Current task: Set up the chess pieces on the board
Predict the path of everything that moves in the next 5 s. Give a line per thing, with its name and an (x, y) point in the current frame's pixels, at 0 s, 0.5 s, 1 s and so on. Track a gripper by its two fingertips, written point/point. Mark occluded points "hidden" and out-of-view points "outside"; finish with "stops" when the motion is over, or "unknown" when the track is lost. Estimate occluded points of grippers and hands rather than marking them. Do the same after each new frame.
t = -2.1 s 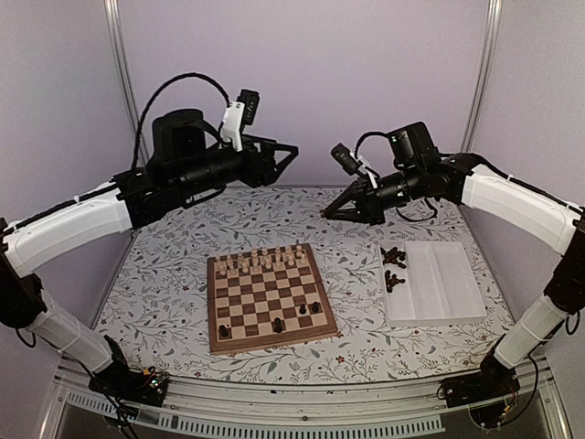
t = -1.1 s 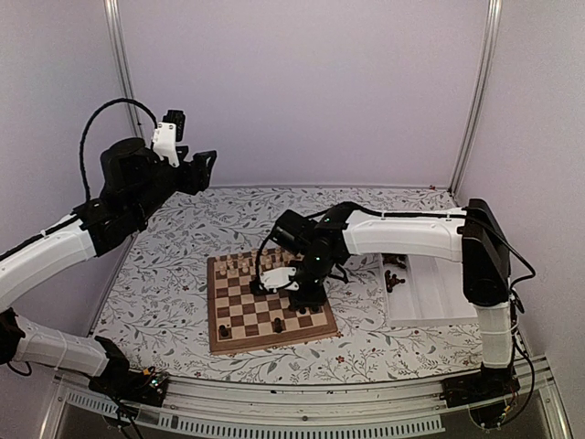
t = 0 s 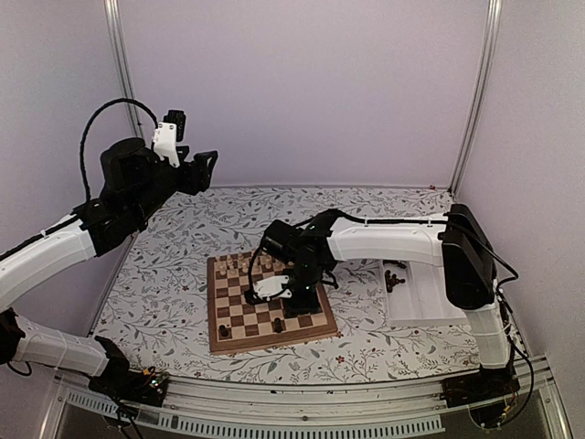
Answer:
dark chess pawn: (399, 281) (399, 281) (399, 281) (399, 281) (399, 281) (399, 281) (399, 281) (400, 281) (397, 267) (378, 227) (357, 212)
robot's left gripper: (188, 150)/(216, 155) (190, 150)/(217, 155) (191, 151)/(218, 156) (192, 152)/(219, 157) (216, 162)/(240, 171) (284, 208)/(300, 222) (290, 207)/(307, 221) (291, 209)/(307, 223) (297, 208)/(313, 221) (319, 202)/(336, 214) (330, 205)/(344, 204)
robot's right gripper: (291, 316)/(290, 312) (292, 314)/(291, 310) (291, 316)/(290, 304) (289, 317)/(287, 304) (329, 266)/(330, 248) (401, 261)/(404, 249) (401, 277)/(404, 264) (399, 284)/(400, 276) (406, 276)/(406, 272) (376, 220)/(376, 218) (357, 223)/(357, 219)

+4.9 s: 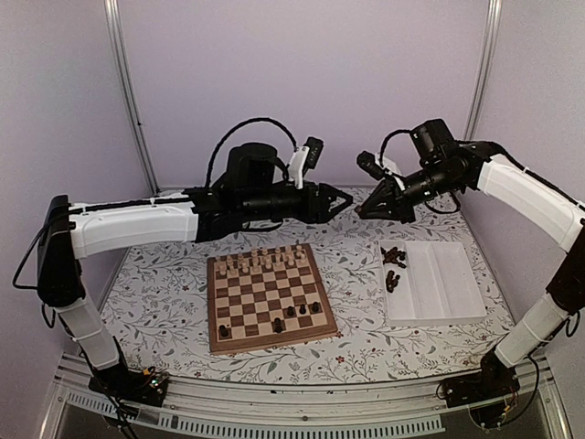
dark chess pawn: (359, 210) (351, 218) (349, 222) (352, 223) (347, 227) (344, 196) (350, 195) (353, 194) (353, 196) (339, 203) (303, 229)
robot's left gripper: (334, 196)/(349, 199) (336, 218)/(345, 215) (344, 225)/(349, 222) (348, 225)/(350, 224) (340, 225)/(342, 224) (336, 194)/(338, 194) (343, 195)/(344, 194) (348, 194)/(349, 194) (350, 197)/(351, 197) (330, 197)/(339, 197) (235, 151)/(252, 155)
robot's right gripper: (360, 216)/(361, 213) (354, 222)/(354, 218) (351, 225)/(351, 221) (351, 230)/(351, 225) (371, 199)/(375, 183) (371, 199)/(368, 201) (361, 200)/(356, 203) (359, 197)/(355, 200) (356, 198)/(355, 199) (353, 190)/(353, 189) (306, 226)/(307, 222)

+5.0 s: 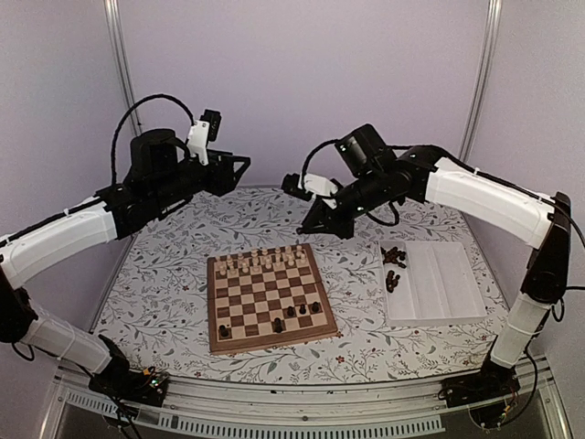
dark chess pawn: (301, 230) (280, 287) (277, 305) (276, 309) stops
robot's left gripper: (231, 156)/(248, 161) (195, 153)/(216, 156) (194, 152)/(215, 155) (194, 152)/(215, 155) (194, 152)/(215, 155) (194, 152)/(215, 155) (194, 152)/(215, 155) (218, 167)/(236, 173) (283, 208)/(295, 219) (299, 230)/(311, 242) (305, 234)/(316, 247)
robot's right gripper: (303, 231)/(304, 228) (282, 288)/(282, 284) (279, 306)/(278, 302) (277, 311)/(276, 307) (277, 313)/(276, 309) (277, 316)/(275, 307) (278, 314)/(276, 300) (327, 266)/(328, 252) (405, 278)/(407, 268) (398, 283)/(398, 268) (401, 291)/(399, 279)

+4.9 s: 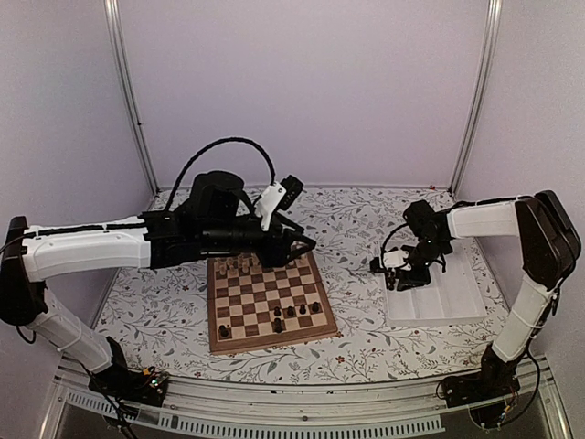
dark chess piece: (393, 280) (393, 280) (394, 284) (396, 293) (401, 291) (392, 269) (369, 253) (365, 261) (346, 254) (329, 278) (322, 304)
dark chess pawn: hidden hidden hidden hidden hidden hidden (377, 258) (371, 265) (376, 284) (381, 281) (384, 273)
robot's left gripper: (304, 233)/(315, 246) (308, 236)/(319, 249) (306, 243)/(318, 256) (310, 249)/(321, 262) (316, 251)/(327, 264) (328, 253)/(339, 265) (349, 249)/(359, 257) (357, 255)/(362, 259) (349, 249)/(351, 251) (319, 278)/(322, 281) (329, 302)/(332, 306)
robot's right gripper: (400, 289)/(398, 277) (401, 282)/(399, 268) (397, 288)/(394, 275) (406, 300)/(404, 291) (409, 301)/(409, 298) (406, 265)/(405, 261) (375, 267)/(375, 263) (373, 269)/(373, 265) (377, 290)/(376, 287) (383, 283)/(383, 280) (387, 277)/(388, 274)

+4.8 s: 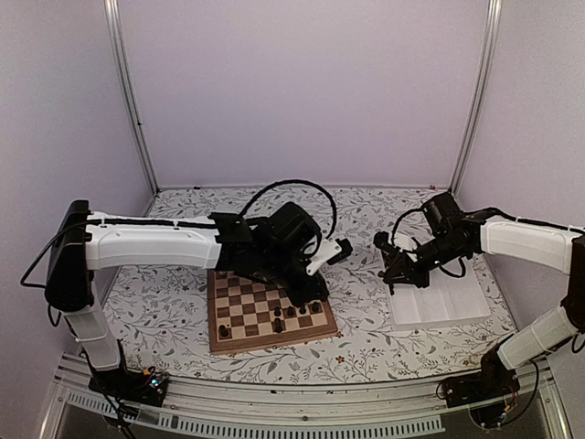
dark chess piece: (322, 298) (322, 311) (321, 317) stops
dark chess pawn: (383, 274) (385, 271) (385, 270) (385, 270) (384, 265) (373, 262) (360, 260) (354, 260) (354, 261) (359, 243) (367, 212)
robot's left gripper: (324, 292)/(326, 296) (326, 310)/(328, 314) (324, 313)/(326, 316) (322, 314)/(325, 320) (322, 306)/(329, 318) (328, 247)/(340, 254) (343, 251)/(351, 252) (347, 262)/(352, 262) (349, 262)/(351, 262) (353, 233)/(355, 233) (361, 214)/(363, 214)
robot's right gripper: (386, 279)/(386, 276) (388, 275)/(389, 272) (389, 275)/(389, 272) (389, 275)/(389, 272) (389, 274)/(390, 271) (370, 254)/(370, 250) (358, 264)/(358, 260) (354, 265)/(354, 261) (354, 267)/(353, 262) (383, 201)/(384, 187) (379, 197)/(374, 195)

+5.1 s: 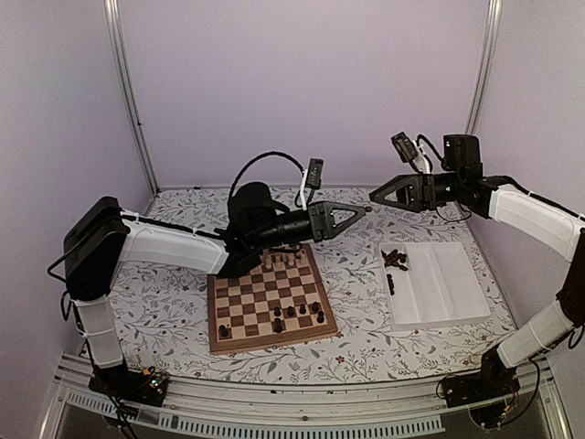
dark chess pawn: (367, 209) (365, 205) (365, 202) (360, 203) (321, 215) (282, 254) (263, 297) (262, 310) stops
robot's left gripper: (361, 210)/(362, 210) (362, 206)/(363, 206) (361, 203)/(362, 202) (360, 204)/(363, 204) (267, 149)/(284, 153) (199, 184)/(221, 189) (187, 173)/(210, 177) stops
robot's right gripper: (378, 199)/(372, 198) (373, 199)/(369, 198) (369, 202)/(366, 201) (368, 203)/(367, 202) (340, 184)/(341, 181) (281, 261)/(281, 257) (263, 298)/(263, 294) (263, 306)/(262, 303) (265, 315)/(264, 310) (263, 317)/(261, 305) (262, 317)/(260, 305)

